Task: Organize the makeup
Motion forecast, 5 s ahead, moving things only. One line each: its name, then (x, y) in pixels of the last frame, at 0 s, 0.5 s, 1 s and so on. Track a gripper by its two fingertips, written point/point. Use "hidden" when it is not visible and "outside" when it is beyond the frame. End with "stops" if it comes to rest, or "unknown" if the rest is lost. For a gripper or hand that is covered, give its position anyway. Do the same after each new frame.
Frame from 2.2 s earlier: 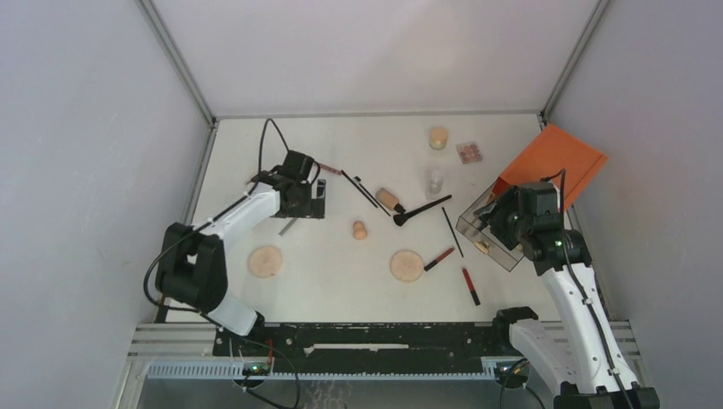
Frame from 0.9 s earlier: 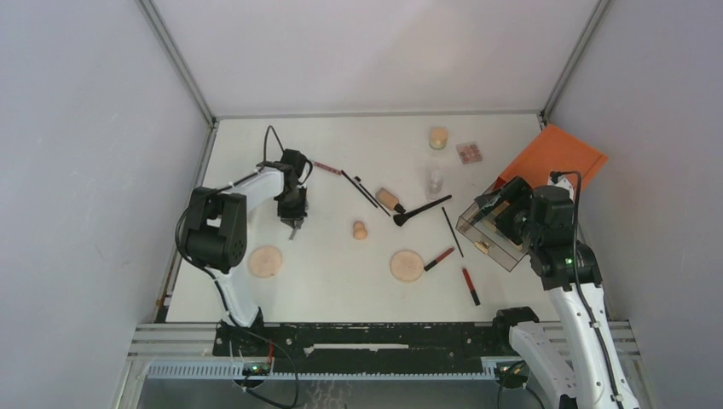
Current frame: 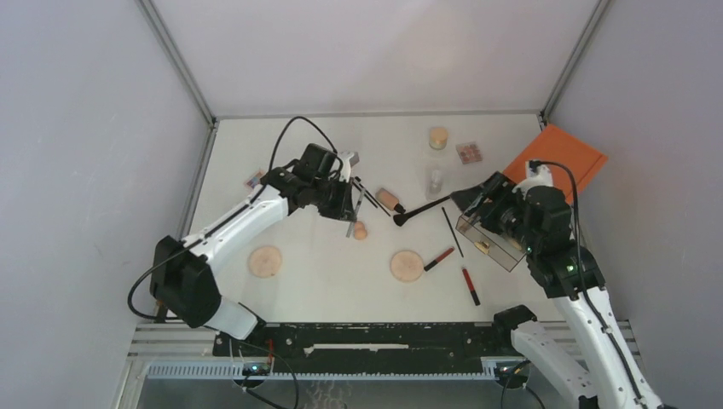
gray makeup pencil: (355, 212) (392, 204) (400, 204) (435, 209) (472, 213) (488, 215) stops
pink lip gloss tube: hidden hidden hidden hidden hidden (323, 167) (323, 167) (324, 167) (322, 171) (341, 179) (382, 189)
robot's left gripper: (355, 219)/(355, 219) (392, 212)/(392, 212) (398, 212)/(400, 213) (358, 193)/(377, 197) (323, 191)/(350, 188) (321, 168)/(345, 162) (313, 159)/(331, 147) (319, 170)/(331, 162) (321, 170)/(325, 167) (321, 167)/(323, 166) (382, 183)/(384, 183)
robot's right gripper: (453, 194)/(472, 205) (404, 187)/(423, 193) (401, 187)/(401, 187) (505, 177)/(505, 177) (507, 202)/(510, 203) (501, 199)/(520, 211) (498, 196)/(517, 207) (496, 194)/(515, 205) (496, 194)/(515, 205) (491, 182)/(509, 192) (427, 167)/(447, 173)

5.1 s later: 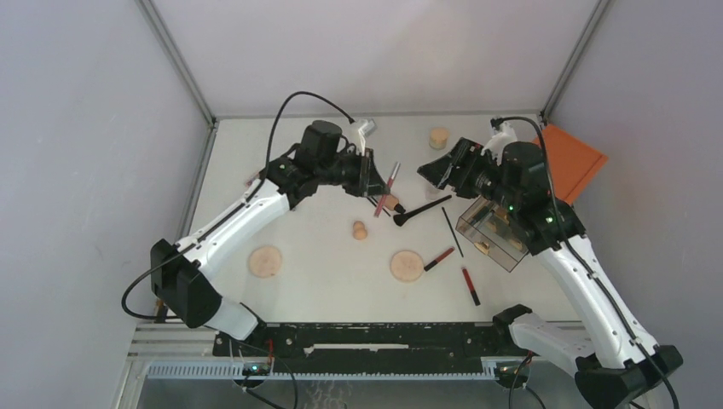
pink lip gloss tube: (386, 190) (399, 202) (420, 200) (513, 202) (500, 222) (492, 225) stops
long black makeup pencil: (359, 189) hidden hidden (359, 189) (359, 189) (359, 189) (359, 189) (359, 189) (356, 190) (353, 184) (351, 177)
robot's left gripper: (387, 189)/(388, 190) (401, 200)/(402, 201) (388, 195)/(407, 202) (346, 189)/(371, 187) (341, 189)/(364, 182) (346, 186)/(360, 181) (348, 193)/(357, 189) (355, 192)/(365, 189) (355, 198)/(362, 196) (347, 203)/(347, 203) (345, 181)/(345, 181)
robot's right gripper: (422, 168)/(442, 174) (399, 170)/(414, 177) (419, 173)/(419, 173) (534, 184)/(534, 184) (508, 199)/(525, 210) (512, 196)/(530, 207) (510, 196)/(528, 207) (509, 193)/(526, 204) (509, 193)/(526, 204) (508, 193)/(525, 203) (477, 179)/(495, 187)

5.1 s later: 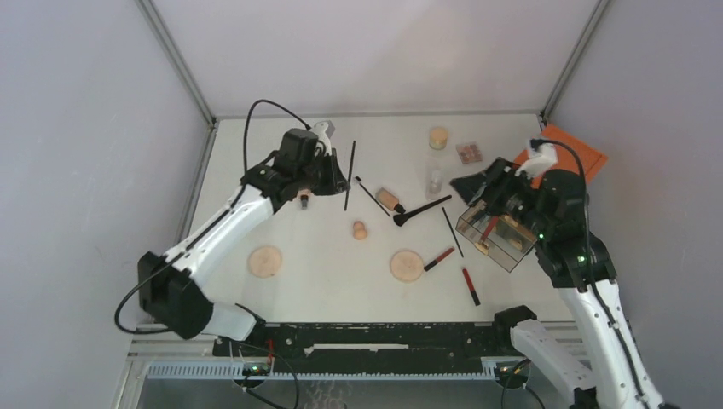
long black makeup pencil: (350, 175) (360, 186) (369, 196) (415, 199) (484, 214) (504, 223) (507, 223) (505, 217) (497, 208) (477, 204) (450, 204)
robot's left gripper: (349, 186)/(349, 186) (361, 210)/(361, 210) (367, 210)/(367, 210) (349, 211)/(364, 214) (354, 209)/(369, 211) (356, 208)/(371, 210) (357, 207)/(373, 209) (358, 207)/(374, 209) (359, 207)/(374, 208) (360, 208)/(377, 210) (412, 208)/(424, 222)
robot's right gripper: (453, 180)/(470, 185) (384, 176)/(399, 181) (366, 187)/(366, 187) (460, 163)/(460, 163) (517, 201)/(517, 201) (511, 213)/(511, 213) (517, 209)/(517, 209) (523, 211)/(523, 211) (504, 195)/(504, 195) (489, 206)/(489, 206) (447, 188)/(447, 188)

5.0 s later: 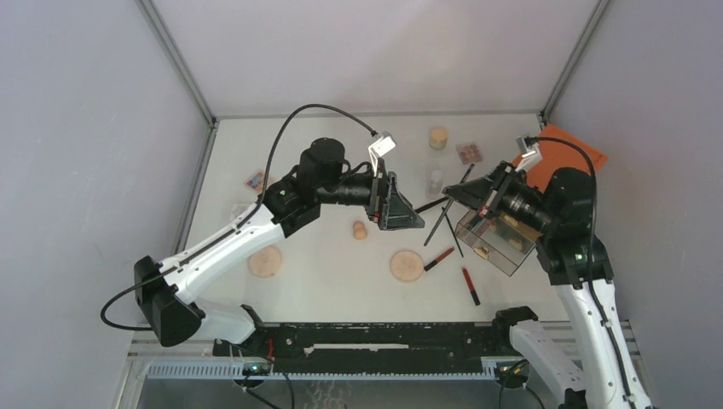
long black makeup pencil: (448, 204) (442, 194) (442, 184) (447, 184) (493, 179) (496, 189) (497, 200) (498, 211) (500, 222) (500, 230) (498, 232)
robot's left gripper: (413, 208)/(424, 222) (428, 225)/(431, 228) (433, 217)/(433, 217) (436, 216)/(436, 216) (410, 205)/(426, 211) (393, 193)/(410, 199) (388, 200)/(404, 206) (386, 198)/(403, 205) (385, 200)/(402, 207) (374, 194)/(396, 196) (364, 187)/(388, 185)
robot's right gripper: (446, 188)/(446, 188) (436, 179)/(436, 179) (427, 190)/(435, 194) (433, 186)/(433, 186) (480, 179)/(480, 179) (485, 219)/(485, 219) (486, 226)/(486, 226) (493, 220)/(493, 220) (503, 227)/(503, 227) (500, 224)/(506, 233) (493, 201)/(500, 209)

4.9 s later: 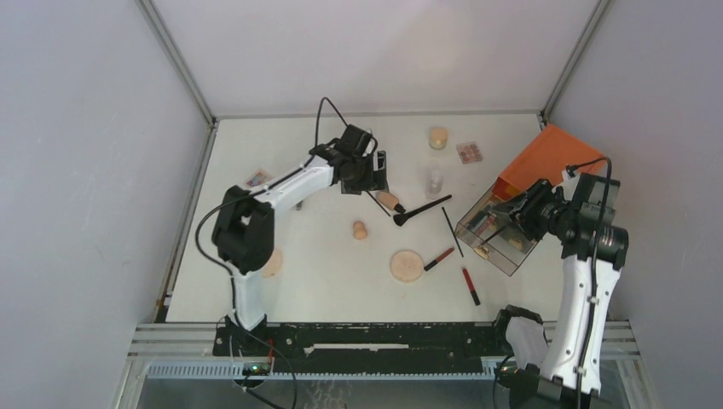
thin black brow brush: (373, 195) (373, 195) (371, 196) (359, 200) (356, 199) (356, 200) (356, 200) (359, 198) (364, 195) stops
robot's left gripper: (363, 193)/(388, 190) (356, 186)/(374, 183) (355, 191)/(366, 189) (357, 189)/(357, 189) (358, 154)/(358, 154) (349, 173)/(368, 169) (350, 196)/(367, 194) (353, 200)/(360, 199) (360, 196)/(360, 196) (371, 161)/(371, 161) (356, 189)/(372, 189)
robot's right gripper: (493, 208)/(500, 217) (495, 197)/(502, 205) (494, 194)/(502, 202) (494, 194)/(501, 202) (482, 192)/(490, 197) (465, 183)/(476, 186) stops

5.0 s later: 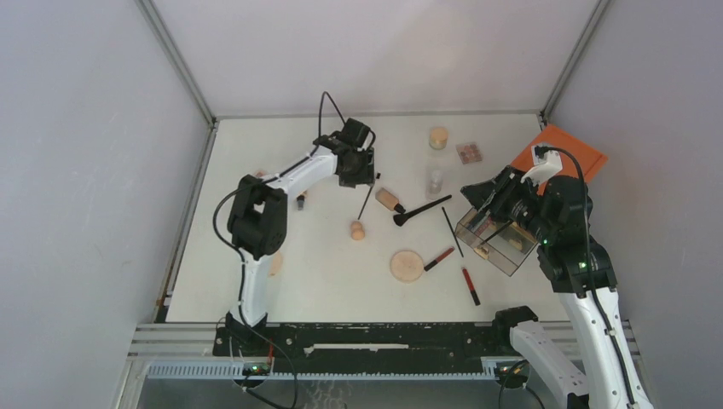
thin black brow brush: (368, 195) (368, 195) (364, 195) (366, 193) (368, 193) (368, 193) (368, 193) (367, 193) (366, 191) (370, 174) (379, 167)
robot's left gripper: (357, 186)/(373, 185) (361, 193)/(371, 193) (363, 196)/(366, 196) (365, 194)/(365, 194) (373, 172)/(373, 172) (367, 177)/(382, 179) (367, 183)/(375, 184) (367, 185)/(371, 185) (369, 185)/(369, 185) (373, 160)/(373, 160) (381, 154)/(381, 154)
robot's right gripper: (463, 188)/(473, 191) (460, 188)/(470, 190) (460, 188)/(470, 191) (461, 189)/(470, 191) (461, 189)/(471, 191) (461, 189)/(470, 191) (460, 189)/(470, 191) (459, 190)/(469, 193) (460, 190)/(470, 193) (462, 191)/(472, 193) (433, 190)/(442, 190)

